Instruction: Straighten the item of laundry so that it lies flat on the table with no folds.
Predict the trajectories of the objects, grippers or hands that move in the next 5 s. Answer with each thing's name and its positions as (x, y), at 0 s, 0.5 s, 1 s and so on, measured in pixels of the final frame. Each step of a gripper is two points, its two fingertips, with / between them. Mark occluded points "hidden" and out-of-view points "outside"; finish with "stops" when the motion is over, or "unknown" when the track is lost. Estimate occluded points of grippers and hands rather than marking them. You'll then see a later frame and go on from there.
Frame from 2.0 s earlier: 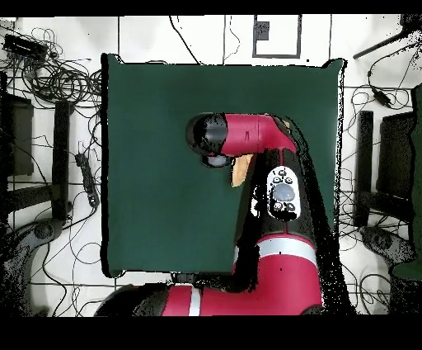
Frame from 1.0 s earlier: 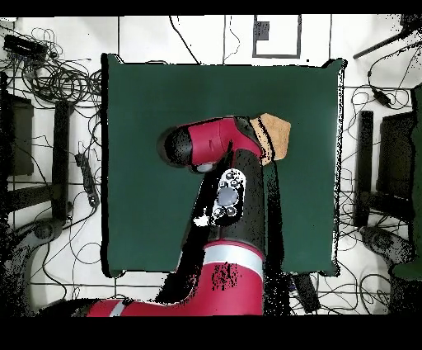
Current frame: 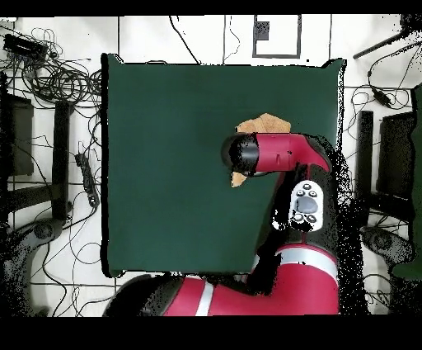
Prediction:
orange cloth: (259, 145) (259, 145) (259, 145) (259, 145) (259, 145) (260, 143) (260, 141) (262, 138) stops
gripper: (262, 152)/(276, 152) (259, 152)/(272, 152) (247, 148)/(260, 148) (236, 144)/(249, 145) (236, 148)/(248, 148) (238, 145)/(250, 146) (239, 144)/(251, 144) (241, 140)/(254, 141) (243, 138)/(255, 138) stops

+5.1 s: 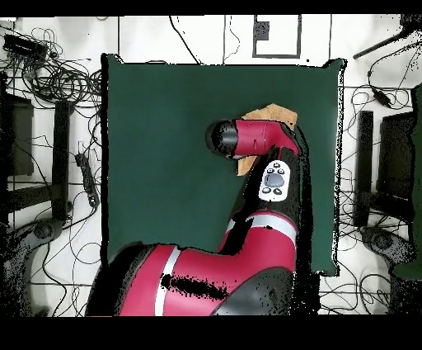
gripper: (245, 137)/(255, 137) (254, 136)/(254, 136) (254, 136)/(254, 136) (254, 136)/(254, 136) (253, 141)/(254, 141) (246, 142)/(259, 143) (241, 147)/(254, 148) (235, 147)/(248, 148) (235, 152)/(248, 152) (242, 154)/(254, 153) (242, 150)/(254, 150)

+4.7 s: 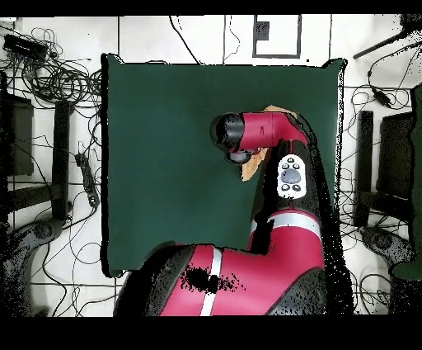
gripper: (242, 153)/(254, 153) (242, 149)/(254, 148) (245, 148)/(254, 148) (250, 148)/(251, 148) (250, 149)/(250, 148) (252, 149)/(252, 149) (254, 154)/(255, 154) (259, 155)/(259, 155) (267, 151)/(267, 152) (269, 149)/(269, 149) (266, 147)/(266, 147)

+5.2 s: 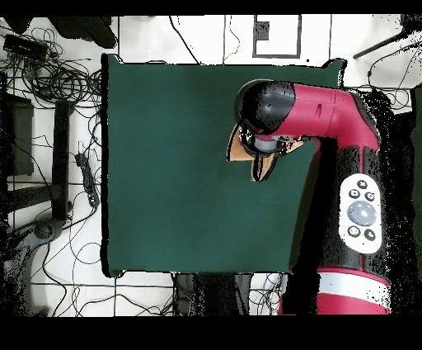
orange cloth: (264, 138) (262, 141) (257, 146) (235, 152) (202, 154) (201, 157) (222, 150) (248, 137) (259, 134) stops
gripper: (265, 147)/(266, 147) (265, 148)/(266, 148) (256, 158)/(257, 158) (225, 160)/(225, 160) (198, 162)/(198, 162) (201, 166)/(201, 166) (227, 158)/(227, 158) (254, 143)/(254, 143) (260, 143)/(260, 143) stops

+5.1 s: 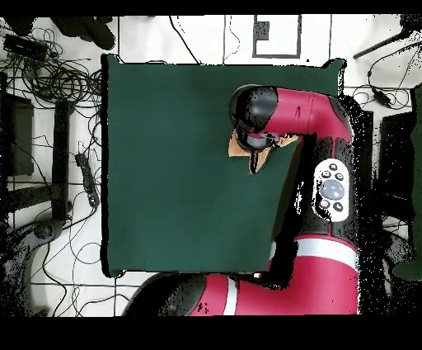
gripper: (261, 143)/(262, 143) (265, 140)/(265, 140) (267, 137)/(268, 137) (269, 137)/(270, 137) (272, 143)/(287, 144) (280, 149)/(295, 149) (284, 152)/(299, 152) (295, 153)/(310, 154) (289, 149)/(304, 150) (263, 148)/(276, 148) (243, 148)/(256, 147)

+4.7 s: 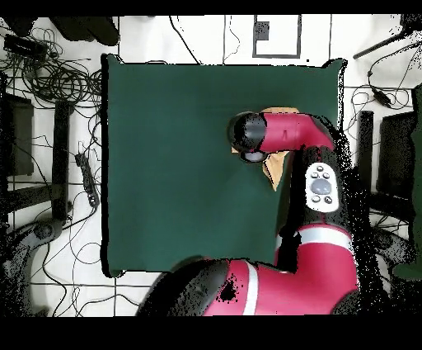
gripper: (253, 148)/(267, 148) (242, 147)/(255, 146) (245, 146)/(257, 146) (249, 142)/(262, 142) (257, 132)/(272, 132) (260, 120)/(275, 120) (254, 110)/(269, 110) (247, 114)/(261, 114) (241, 123)/(255, 123) (239, 129)/(252, 129) (242, 126)/(255, 126)

